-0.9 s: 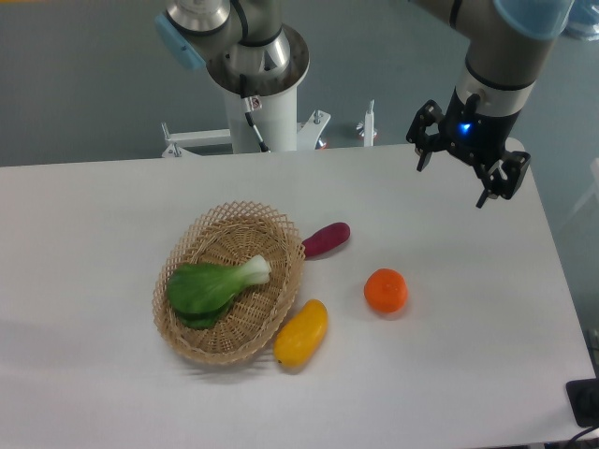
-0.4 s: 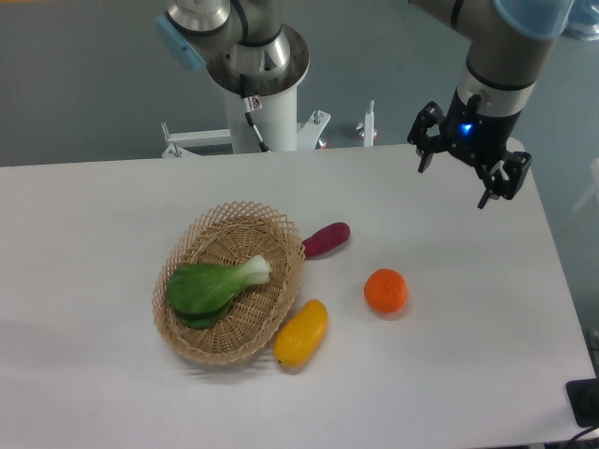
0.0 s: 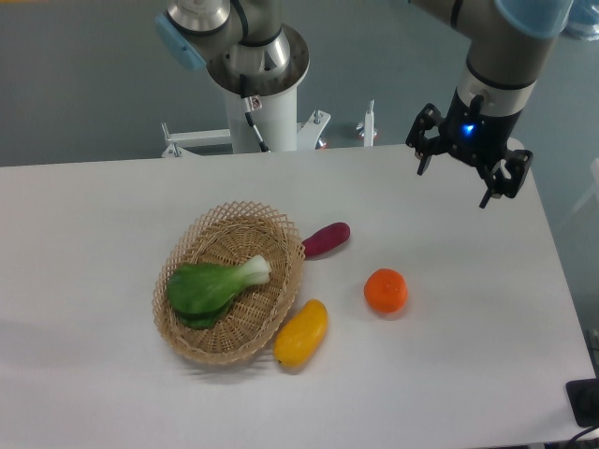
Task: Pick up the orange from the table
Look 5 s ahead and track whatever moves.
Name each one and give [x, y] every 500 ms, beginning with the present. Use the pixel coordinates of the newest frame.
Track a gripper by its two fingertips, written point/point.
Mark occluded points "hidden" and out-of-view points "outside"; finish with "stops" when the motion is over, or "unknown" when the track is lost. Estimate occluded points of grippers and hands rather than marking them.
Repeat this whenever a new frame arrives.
orange: [386, 291] [386, 291] [386, 291] [386, 291] [386, 291] [386, 291] [386, 291] [385, 291] [391, 292] [414, 289] [459, 259]
gripper: [482, 202]/[425, 172] [468, 234]/[408, 217] [458, 267]/[401, 253] [436, 280]/[385, 265] [420, 287]/[372, 269] [413, 293]/[366, 274] [408, 295]/[362, 277] [405, 298]/[364, 281] [403, 298]/[371, 285] [438, 296]/[403, 283] [485, 267]/[443, 250]

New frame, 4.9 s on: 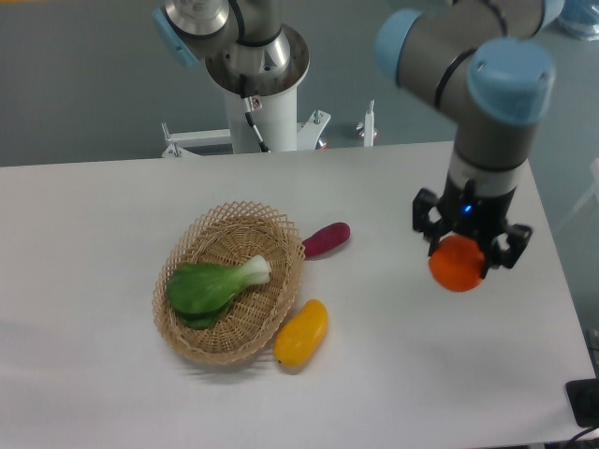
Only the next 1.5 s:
orange: [458, 263] [469, 230] [476, 213] [480, 210]
gripper: [477, 272]/[436, 255] [492, 238]/[453, 217] [494, 225]/[456, 204] [502, 220]/[463, 199]

